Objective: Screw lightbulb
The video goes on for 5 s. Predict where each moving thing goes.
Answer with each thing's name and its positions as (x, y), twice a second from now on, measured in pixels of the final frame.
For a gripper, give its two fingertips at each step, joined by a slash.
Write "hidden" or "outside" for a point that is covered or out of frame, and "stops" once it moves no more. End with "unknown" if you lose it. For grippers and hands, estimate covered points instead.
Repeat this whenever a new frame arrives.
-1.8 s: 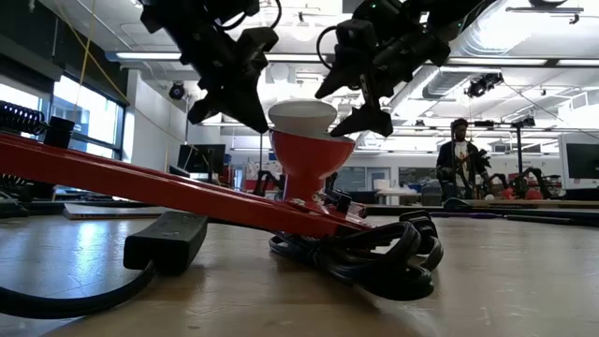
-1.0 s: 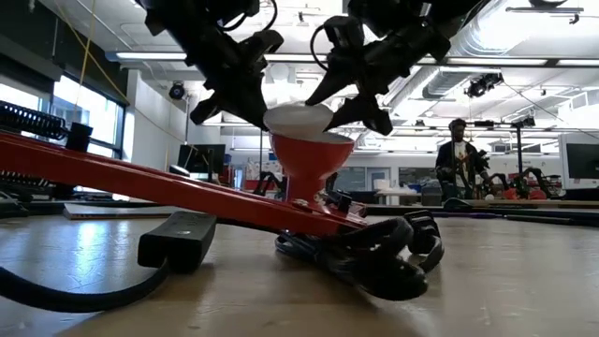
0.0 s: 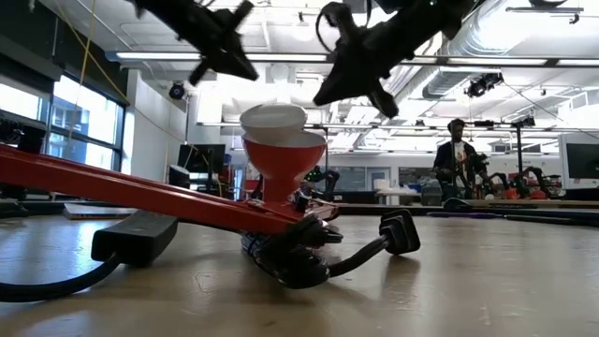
white lightbulb: (275, 129) (275, 129) (275, 129) (275, 129) (276, 138) (278, 143) (278, 143) (295, 145) (313, 147) stops
red desk lamp with black cord: (178, 194) (178, 194) (178, 194) (178, 194) (165, 178) (150, 157) (150, 157) (152, 156) stops
robot's left gripper: (263, 69)/(263, 69) (203, 100)/(203, 100) (189, 114)/(189, 114) (190, 125)/(190, 125) (196, 124)/(196, 124) (195, 122)/(195, 122) (209, 121)/(209, 121) (252, 131)/(252, 131) (290, 77)/(290, 77) (273, 117)/(273, 117) (280, 129)/(280, 129)
robot's right gripper: (313, 105)/(313, 105) (319, 74)/(319, 74) (327, 124)/(327, 124) (301, 125)/(301, 125) (292, 162)/(292, 162) (290, 141)/(290, 141) (291, 92)/(291, 92) (320, 56)/(320, 56) (352, 23)/(352, 23) (378, 69)/(378, 69) (348, 138)/(348, 138)

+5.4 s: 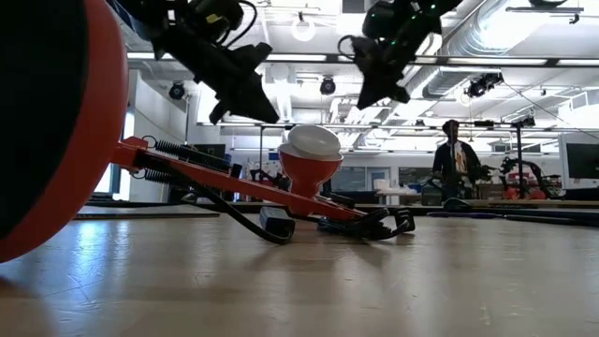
white lightbulb: (314, 147) (314, 147) (314, 147) (314, 146) (312, 131) (295, 102) (281, 104) (291, 157) (298, 189) stops
robot's left gripper: (279, 111)/(280, 110) (283, 102)/(292, 81) (284, 125)/(300, 98) (298, 141)/(314, 114) (300, 129)/(308, 117) (292, 78)/(299, 64) (231, 91)/(233, 87) (201, 165)/(203, 164) (205, 51)/(205, 50) (188, 58)/(188, 58) (180, 91)/(180, 91)
robot's right gripper: (354, 111)/(355, 111) (344, 94)/(352, 111) (330, 109)/(338, 134) (317, 125)/(326, 148) (311, 123)/(315, 135) (306, 67)/(309, 83) (266, 63)/(270, 78) (248, 130)/(255, 138) (292, 48)/(293, 50) (415, 12)/(415, 12) (432, 21)/(432, 21)

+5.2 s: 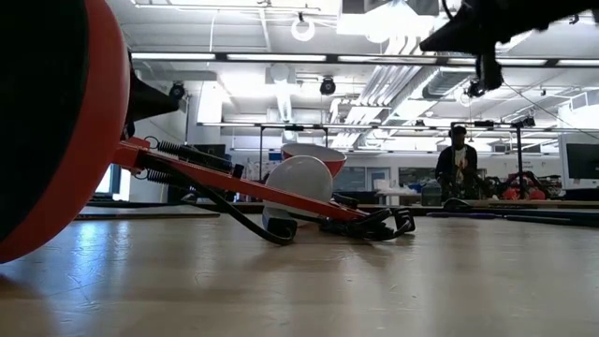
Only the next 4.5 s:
robot's left gripper: (180, 93)/(180, 93) (180, 94)/(180, 93) (179, 97)/(179, 97) (174, 101)/(174, 101) (154, 67)/(154, 67) (149, 64)/(149, 64) stops
robot's right gripper: (421, 47)/(421, 47) (435, 88)/(435, 88) (458, 171)/(458, 171) (456, 152)/(456, 152) (461, 66)/(461, 66) (459, 84)/(459, 84) (459, 91)/(459, 91) (459, 95)/(459, 96) (459, 96)/(459, 96) unknown

